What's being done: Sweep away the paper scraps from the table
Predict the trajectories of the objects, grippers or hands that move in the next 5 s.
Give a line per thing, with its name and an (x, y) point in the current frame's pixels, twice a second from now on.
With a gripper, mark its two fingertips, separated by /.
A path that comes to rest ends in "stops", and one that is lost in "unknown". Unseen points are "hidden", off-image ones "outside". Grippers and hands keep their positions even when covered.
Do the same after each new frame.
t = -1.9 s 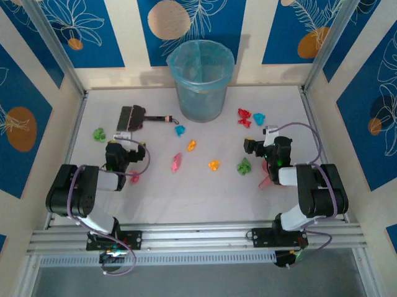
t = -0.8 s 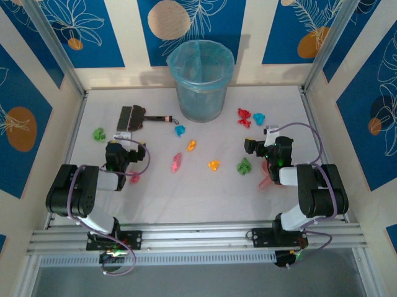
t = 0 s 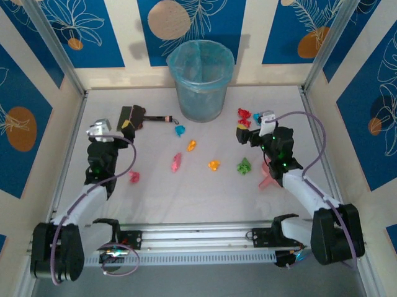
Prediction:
dark brown hand brush: (141, 118) (141, 118) (141, 118) (141, 118) (141, 118) (141, 118) (141, 118) (141, 118) (141, 118) (140, 117) (149, 130)
robot's left gripper: (104, 126)/(126, 122) (106, 136)/(123, 124) (123, 144)/(137, 128) (146, 133)/(158, 117) (148, 131)/(158, 115) (151, 125)/(159, 112) (152, 122)/(158, 111) (149, 122)/(153, 115) (149, 120)/(151, 117) (146, 120)/(148, 118) (146, 122)/(147, 119)
robot's right gripper: (241, 125)/(262, 120) (242, 121)/(259, 122) (192, 160)/(210, 149) (197, 167)/(215, 155) (196, 166)/(214, 154) (193, 168)/(210, 156) (192, 169)/(208, 156) (191, 168)/(208, 155) (191, 168)/(208, 155) (191, 169)/(208, 156) (194, 174)/(208, 160)

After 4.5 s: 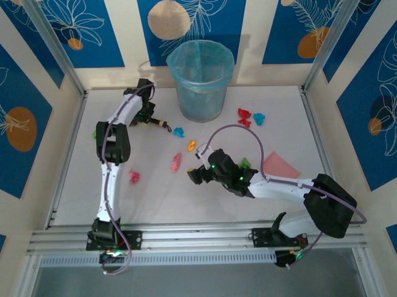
dark brown hand brush: (140, 117) (149, 130) (158, 143) (166, 153) (173, 152) (180, 151) (182, 150) (184, 149) (191, 145) (203, 146) (224, 154)
robot's left gripper: (146, 120)/(148, 118) (146, 121)/(147, 119) (157, 146)/(158, 143) (169, 166)/(171, 163) (181, 168)/(183, 165) (184, 161)/(185, 159) (186, 159)/(188, 157) (187, 159)/(188, 156) (181, 164)/(192, 148) (164, 151)/(179, 139) (159, 152)/(177, 152)
robot's right gripper: (191, 169)/(208, 156) (194, 174)/(208, 160) (185, 193)/(194, 172) (178, 197)/(186, 175) (182, 185)/(191, 168) (186, 178)/(195, 165) (191, 171)/(198, 162) (192, 168)/(197, 162) (202, 163)/(207, 158) (213, 150)/(218, 148) (237, 156)/(242, 157)

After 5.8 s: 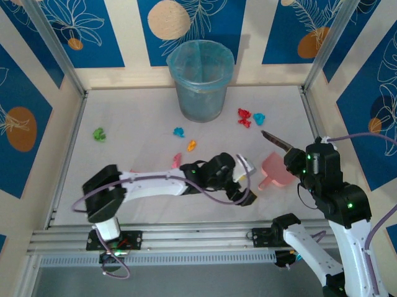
dark brown hand brush: (285, 146) (300, 150) (304, 153) (306, 155) (307, 158) (290, 150) (268, 139) (246, 128) (254, 142) (264, 158) (263, 161)
pink dustpan: (278, 171) (278, 171) (278, 171) (279, 172) (282, 174) (263, 178) (239, 183) (215, 188) (223, 190) (231, 189) (232, 188)
robot's left gripper: (244, 180)/(255, 197) (260, 180)/(270, 199) (263, 176)/(272, 193) (264, 179)/(270, 189) (267, 181)/(270, 185) (251, 168)/(254, 173) (213, 175)/(216, 179) (195, 196)/(198, 200) (211, 197)/(214, 201) (208, 192)/(219, 208) (209, 198)/(216, 209)
robot's right gripper: (292, 152)/(298, 157) (305, 157)/(313, 162) (309, 161)/(316, 166) (311, 162)/(319, 168) (313, 166)/(321, 171) (305, 159)/(312, 163) (279, 139)/(285, 142) (261, 135)/(267, 137) (267, 150)/(273, 153) (274, 161)/(280, 165) (274, 159)/(281, 163)

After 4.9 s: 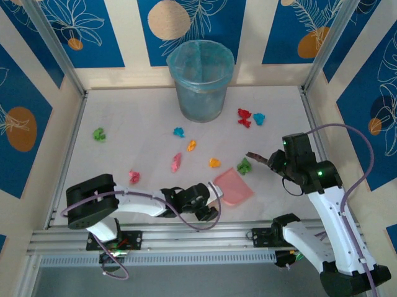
dark brown hand brush: (264, 161) (261, 162) (261, 160) (262, 155) (252, 165) (257, 165) (262, 166) (257, 167) (278, 150) (274, 147) (244, 153)
pink dustpan: (231, 188) (233, 189) (236, 187) (236, 182) (236, 179) (236, 179) (236, 179) (236, 179) (235, 176) (222, 159) (200, 132)
green paper scrap: (244, 166) (245, 166) (246, 165) (246, 164) (251, 174) (251, 174) (251, 174) (244, 181) (242, 178) (230, 161) (206, 136)
robot's left gripper: (209, 197)/(217, 210) (211, 201)/(215, 207) (213, 197)/(216, 202) (215, 195)/(219, 199) (217, 194)/(221, 198) (218, 193)/(222, 197) (218, 194)/(222, 197) (218, 194)/(222, 197) (216, 192)/(220, 196) (202, 180)/(206, 183) (178, 157)/(184, 159)
robot's right gripper: (274, 160)/(281, 164) (270, 159)/(277, 163) (270, 157)/(277, 161) (269, 152)/(276, 155) (258, 161)/(266, 161) (273, 164)/(280, 167) (270, 164)/(278, 165) (263, 168)/(271, 169) (285, 158)/(292, 161) (278, 155)/(284, 159) (249, 162)/(255, 164)

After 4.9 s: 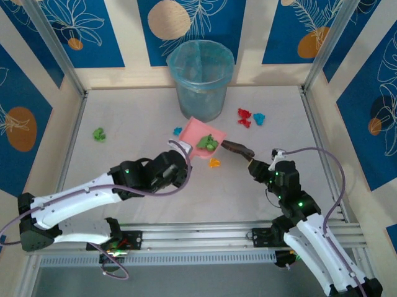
dark brown hand brush: (244, 154) (243, 151) (245, 150) (246, 151) (246, 151) (247, 151) (247, 151) (248, 151) (249, 151) (253, 152) (255, 152)
pink dustpan: (200, 139) (198, 103) (206, 64) (209, 62) (212, 59) (212, 54) (212, 50) (213, 50) (212, 71) (209, 124) (206, 161)
green paper scrap: (208, 143) (201, 108) (208, 67) (208, 65) (207, 62) hidden hidden hidden hidden hidden hidden
robot's left gripper: (182, 163)/(188, 166) (183, 126)/(189, 128) (193, 90)/(199, 90) (198, 81)/(202, 79) (205, 73)/(207, 69) (206, 78)/(207, 73) (206, 68)/(206, 63) (206, 68)/(206, 64) (213, 95)/(214, 92) (207, 153)/(211, 154) (178, 185)/(182, 187)
robot's right gripper: (252, 161)/(257, 163) (252, 161)/(257, 163) (254, 162)/(259, 163) (254, 162)/(259, 163) (255, 161)/(260, 163) (255, 161)/(260, 163) (255, 161)/(261, 163) (256, 161)/(261, 163) (257, 161)/(262, 163) (259, 162)/(265, 164) (264, 163)/(269, 166)

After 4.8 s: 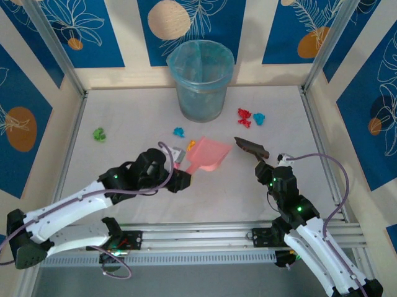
dark brown hand brush: (255, 152) (255, 152) (255, 153) (247, 153) (234, 154) (229, 162) (230, 162) (240, 141) (251, 120) (251, 116) (245, 125)
pink dustpan: (207, 156) (203, 169) (199, 183) (199, 188) (203, 183) stops
orange paper scrap: hidden hidden hidden (215, 163) (215, 163) (215, 168) (215, 178) (215, 180) (215, 182) stops
red paper scrap: (244, 123) (244, 123) (244, 123) (244, 123) (244, 123) (244, 123) (244, 123) (244, 123) (244, 123) (241, 126) (235, 132)
robot's left gripper: (188, 176)/(192, 178) (176, 196)/(180, 199) (180, 203)/(184, 206) (177, 205)/(181, 208) (186, 195)/(190, 199) stops
robot's right gripper: (261, 163)/(266, 165) (268, 164)/(273, 167) (268, 163)/(273, 166) (248, 157)/(255, 158) (239, 155)/(247, 155) (236, 163)/(243, 162) (239, 177)/(246, 175) (270, 155)/(277, 156) (269, 125)/(273, 131) (256, 98)/(260, 104) (251, 110)/(254, 115)

